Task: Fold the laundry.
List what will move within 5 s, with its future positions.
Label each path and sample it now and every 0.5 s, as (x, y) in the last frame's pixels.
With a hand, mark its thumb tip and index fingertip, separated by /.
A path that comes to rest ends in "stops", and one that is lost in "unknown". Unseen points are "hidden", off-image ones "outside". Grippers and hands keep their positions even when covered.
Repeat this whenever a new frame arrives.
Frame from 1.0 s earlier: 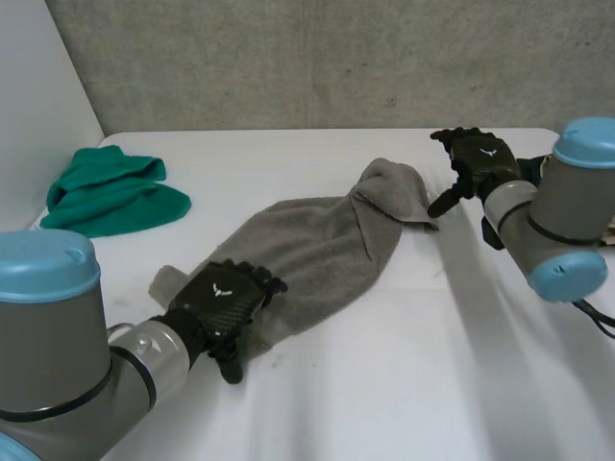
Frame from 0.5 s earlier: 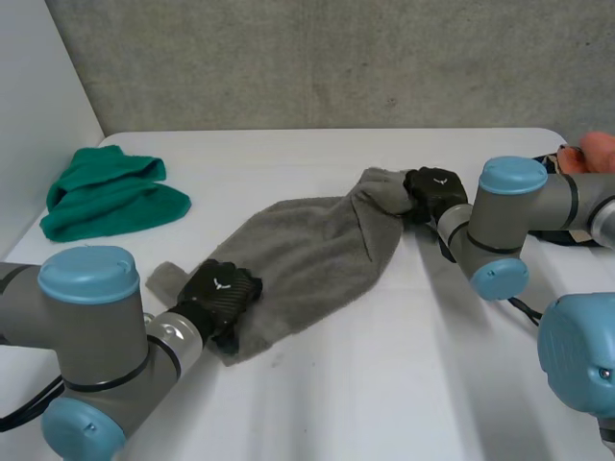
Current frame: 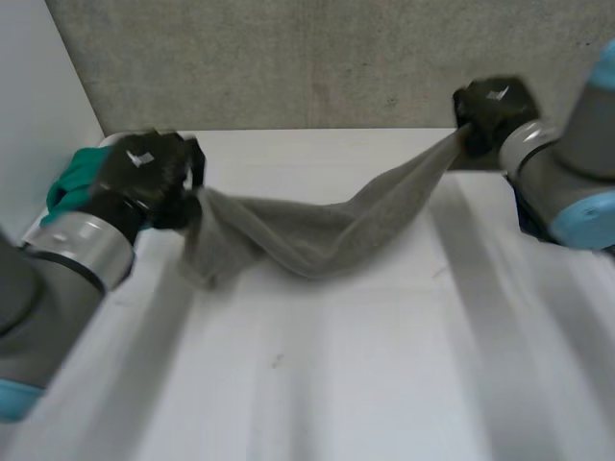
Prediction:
gray towel: (319, 226) (332, 280) (332, 285) (344, 283) (355, 257) (327, 147) (323, 169) (325, 225) (326, 208) (332, 229) (321, 158)
left robot hand: (195, 210)/(198, 185) (180, 207)/(184, 185) (185, 321)/(219, 265) (191, 323)/(221, 273) (184, 231)/(194, 209) (128, 67)/(140, 48) (141, 139)/(152, 117) (171, 271)/(180, 243) (102, 214)/(100, 175) (88, 185)/(90, 150) (116, 118)/(119, 92)
right robot hand: (469, 148)/(462, 123) (467, 186)/(451, 163) (457, 217)/(442, 191) (481, 225)/(464, 198) (519, 194)/(501, 168) (529, 63)/(519, 38) (507, 142)/(495, 114) (478, 274)/(461, 243) (555, 196)/(536, 164) (563, 170)/(541, 142) (519, 108)/(508, 80)

